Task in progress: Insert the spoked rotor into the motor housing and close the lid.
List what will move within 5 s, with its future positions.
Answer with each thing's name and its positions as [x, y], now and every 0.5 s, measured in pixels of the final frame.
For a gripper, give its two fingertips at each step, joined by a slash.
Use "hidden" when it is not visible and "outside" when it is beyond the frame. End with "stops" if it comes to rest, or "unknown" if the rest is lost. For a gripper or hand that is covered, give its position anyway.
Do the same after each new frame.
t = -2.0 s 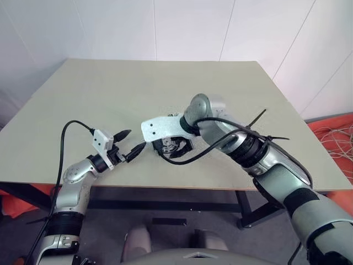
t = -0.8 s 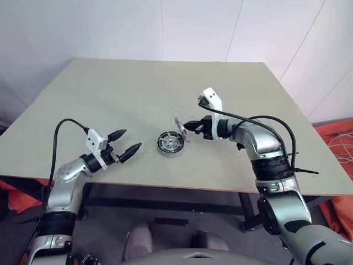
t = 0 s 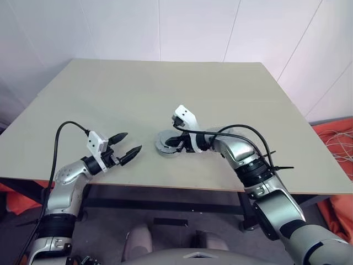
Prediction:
left gripper: [128, 133]/[142, 145] [129, 134]/[142, 147] [129, 134]/[142, 147] [127, 134]/[141, 148] [127, 133]/[141, 147] [127, 132]/[141, 146] [128, 132]/[142, 146] [129, 133]/[143, 146] [143, 131]/[151, 139] [156, 128]/[159, 131] [159, 130]/[160, 132]
right gripper: [165, 143]/[167, 141] [166, 140]/[168, 135] [166, 143]/[171, 125] [166, 150]/[169, 131] stops

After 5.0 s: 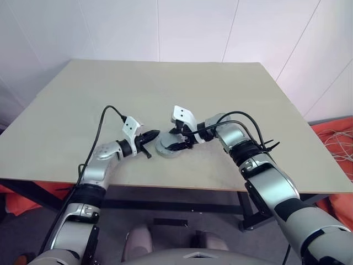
round grey motor housing: [169, 145] [169, 145] [170, 146] [171, 146] [172, 146] [172, 146] [171, 147] [168, 146] [171, 144] [176, 137] [176, 127]
round grey lid: [169, 142] [169, 142] [171, 143] [172, 143] [173, 143] [173, 143] [171, 143] [169, 144] [171, 141] [176, 135] [176, 125]
left gripper: [159, 130]/[160, 132] [160, 134]/[161, 136] [163, 134]/[164, 136] [164, 134]/[165, 136] [165, 135]/[166, 137] [165, 135]/[165, 137] [164, 135]/[164, 137] [162, 134]/[162, 137] [158, 129]/[157, 131] [145, 114]/[144, 118] [145, 113]/[144, 116]
right gripper: [165, 148]/[169, 132] [165, 148]/[169, 132] [165, 149]/[169, 131] [171, 148]/[176, 137] [179, 144]/[186, 145] [184, 139]/[192, 151] [175, 145]/[183, 154] [172, 148]/[179, 155] [174, 146]/[181, 153] [180, 140]/[186, 146] [181, 132]/[187, 138]

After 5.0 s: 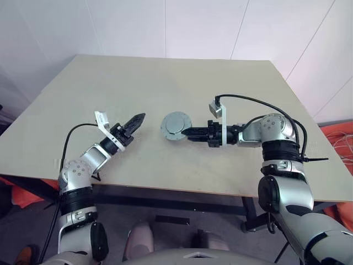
round grey motor housing: [176, 127] [174, 120] [164, 122] [162, 125] [159, 126] [154, 123] [147, 117] [132, 111] [104, 120] [111, 125] [114, 126]
round grey lid: [176, 125] [174, 119] [164, 121] [162, 124] [159, 125] [154, 122] [147, 116] [132, 110] [104, 119] [111, 123] [113, 124]
left gripper: [145, 113]/[144, 116] [150, 114]/[151, 123] [159, 116]/[155, 131] [160, 116]/[154, 131] [157, 117]/[152, 130] [151, 113]/[147, 126] [144, 108]/[141, 121] [129, 103]/[128, 115] [99, 113]/[102, 123] [104, 113]/[109, 128] [120, 116]/[122, 127]
right gripper: [181, 132]/[187, 138] [180, 126]/[185, 132] [171, 129]/[178, 134] [169, 131]/[175, 136] [167, 132]/[173, 138] [169, 132]/[176, 137] [176, 132]/[182, 136] [183, 134]/[189, 136] [182, 134]/[187, 137] [181, 135]/[186, 137] [185, 134]/[190, 136]

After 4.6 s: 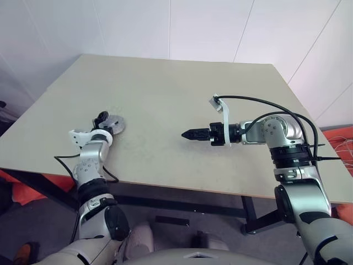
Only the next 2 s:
left gripper: [105, 112]/[110, 128] [123, 117]/[125, 127] [137, 122]/[139, 128] [129, 121]/[145, 133] [126, 115]/[142, 129]
right gripper: [181, 135]/[186, 137] [186, 134]/[191, 136] [191, 135]/[197, 133] [197, 141]/[206, 127] [195, 145]/[203, 130]

